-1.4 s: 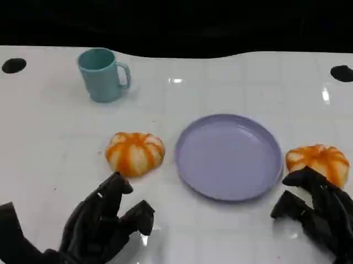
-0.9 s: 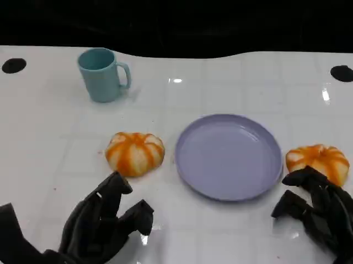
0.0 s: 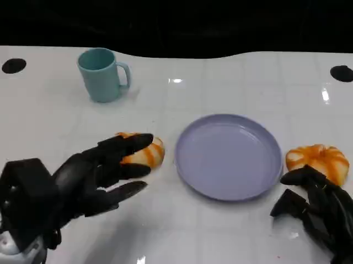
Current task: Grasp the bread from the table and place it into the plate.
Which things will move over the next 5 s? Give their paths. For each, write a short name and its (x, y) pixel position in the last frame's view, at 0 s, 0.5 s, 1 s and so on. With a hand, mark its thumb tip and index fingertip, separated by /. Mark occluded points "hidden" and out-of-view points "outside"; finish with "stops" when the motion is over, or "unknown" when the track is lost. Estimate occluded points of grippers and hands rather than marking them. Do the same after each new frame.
orange-striped bread roll: (135, 154) (135, 154) (135, 154) (135, 154) (135, 154) (140, 153) (139, 134) (151, 109) (199, 105) (211, 118) (223, 130)
left robot hand: (146, 184)/(152, 137) (148, 184)/(157, 121) (140, 183)/(155, 120) (136, 174)/(146, 125) (133, 169)/(143, 133) (139, 167)/(149, 136) (140, 149)/(146, 118) (153, 125)/(158, 95) (195, 119)/(205, 90) (205, 131)/(219, 100) (214, 143)/(233, 111)

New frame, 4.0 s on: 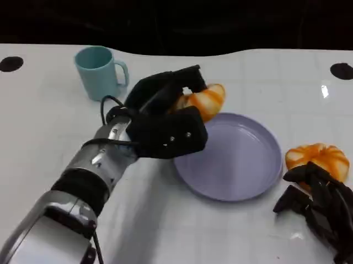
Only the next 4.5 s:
orange-striped bread roll: (199, 105) (211, 118) (223, 130) (232, 150) (236, 169) stops
left robot hand: (195, 119)/(205, 90) (205, 131)/(219, 100) (214, 143)/(233, 111) (219, 148)/(241, 111) (216, 138)/(234, 94) (206, 131)/(209, 86) (188, 130)/(169, 92) (165, 194)/(147, 151) (159, 231)/(142, 188) (157, 231)/(140, 189)

